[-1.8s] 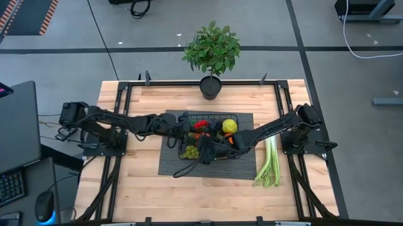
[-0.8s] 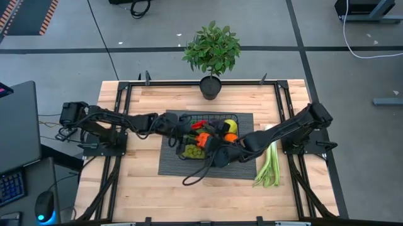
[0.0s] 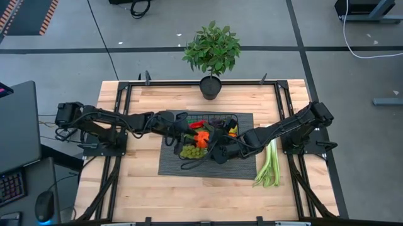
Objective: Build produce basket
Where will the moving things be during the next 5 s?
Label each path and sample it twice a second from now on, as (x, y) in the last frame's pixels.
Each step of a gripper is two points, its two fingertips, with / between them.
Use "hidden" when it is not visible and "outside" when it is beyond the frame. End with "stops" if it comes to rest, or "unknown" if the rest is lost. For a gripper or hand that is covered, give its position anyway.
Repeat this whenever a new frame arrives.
robot's left gripper: (198, 135)/(198, 142) (201, 129)/(201, 136) (199, 123)/(198, 131) (182, 114)/(181, 122) (175, 117)/(175, 124) (171, 120)/(170, 127) (164, 103)/(164, 111) (171, 122)/(170, 129) (171, 125)/(170, 133) stops
robot's right gripper: (205, 139)/(213, 126) (210, 144)/(217, 131) (214, 136)/(222, 122) (200, 141)/(201, 124) (213, 126)/(215, 112) (222, 122)/(225, 107) (235, 115)/(241, 103) (254, 120)/(264, 113) (263, 130)/(274, 123) (263, 138)/(274, 132) (264, 140)/(275, 135)

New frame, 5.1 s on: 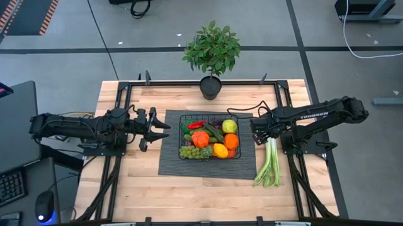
celery bunch: (269, 157) (270, 157) (270, 157) (271, 156) (272, 157) (272, 155) (270, 148) (269, 141) (266, 129) (261, 115) (254, 102)
robot's right gripper: (263, 140)/(274, 135) (264, 140)/(275, 135) (267, 140)/(277, 133) (267, 141)/(278, 136) (267, 142)/(277, 136) (268, 142)/(275, 137) (265, 135)/(272, 131) (263, 127)/(271, 123) (262, 115)/(270, 110) (256, 106)/(263, 100) (250, 95)/(256, 86)

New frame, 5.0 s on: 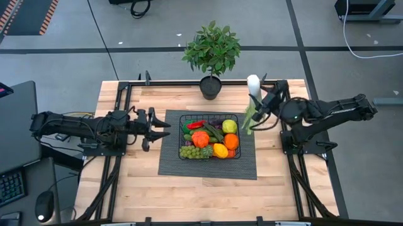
celery bunch: (254, 102) (248, 93) (227, 108) (215, 117) (214, 123) (214, 127) (213, 128) (213, 129) (213, 128) (211, 129) (206, 128)
robot's left gripper: (171, 126)/(170, 134) (171, 123)/(170, 130) (164, 112)/(164, 121) (193, 104)/(195, 122) (212, 109)/(214, 127) (213, 107)/(216, 125) (216, 111)/(218, 129) (216, 110)/(218, 128) (216, 117)/(217, 127) (216, 121)/(216, 126) (211, 122)/(211, 126)
robot's right gripper: (250, 95)/(256, 86) (250, 84)/(259, 75) (232, 100)/(238, 90) (219, 110)/(224, 99) (214, 116)/(218, 105) (214, 122)/(218, 110) (215, 121)/(218, 109) (215, 123)/(217, 111) (215, 123)/(217, 111) (213, 123)/(215, 111) (213, 131)/(215, 118)

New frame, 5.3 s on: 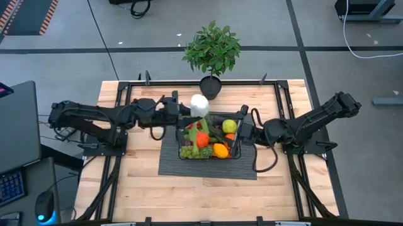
celery bunch: (199, 119) (186, 116) (182, 124) (188, 130) (195, 134) (199, 135) (202, 134) (204, 133) stops
robot's left gripper: (202, 112)/(202, 116) (188, 116)/(189, 120) (187, 118)/(188, 122) (192, 126)/(192, 130) (200, 128)/(200, 132) (204, 131)/(204, 137) (200, 126)/(200, 139) (191, 110)/(194, 121) (188, 111)/(192, 119) (167, 110)/(171, 115) (166, 120)/(169, 125)
robot's right gripper: (213, 132)/(217, 116) (224, 127)/(234, 110) (223, 134)/(230, 116) (219, 139)/(225, 122) (227, 143)/(233, 127) (226, 143)/(233, 128) (227, 143)/(233, 128) (226, 136)/(233, 121) (225, 135)/(232, 121) (225, 133)/(233, 118) (222, 132)/(230, 117)

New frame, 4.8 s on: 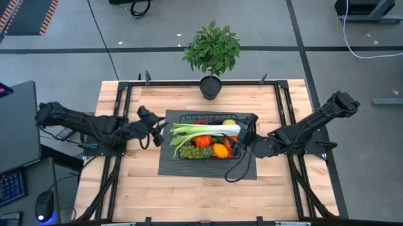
robot's left gripper: (165, 118)/(168, 123) (169, 120)/(171, 124) (169, 121)/(171, 125) (169, 125)/(170, 128) (166, 133)/(167, 135) (169, 139)/(169, 141) (170, 144)/(171, 145) (169, 145)/(170, 146) (168, 144)/(169, 145) stops
robot's right gripper: (222, 133)/(230, 118) (220, 134)/(227, 119) (218, 128)/(226, 113) (217, 127)/(225, 112) (218, 126)/(226, 111) (218, 126)/(226, 111) (218, 126)/(226, 111) (218, 126)/(226, 111) (219, 125)/(227, 111) stops

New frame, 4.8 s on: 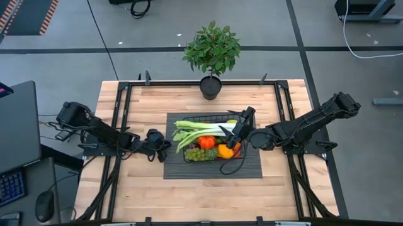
robot's left gripper: (167, 144)/(168, 146) (163, 144)/(164, 145) (165, 142)/(166, 144) (168, 140)/(169, 142) (164, 135)/(164, 137) (157, 129)/(157, 131) (150, 119)/(151, 122) (145, 121)/(144, 124) (144, 123)/(144, 125) (151, 127)/(151, 127) (154, 127)/(154, 127)
robot's right gripper: (219, 125)/(228, 111) (220, 123)/(229, 109) (221, 122)/(230, 108) (223, 120)/(233, 106) (229, 124)/(235, 109) (238, 119)/(243, 106) (239, 117)/(244, 105) (239, 117)/(244, 106) stops

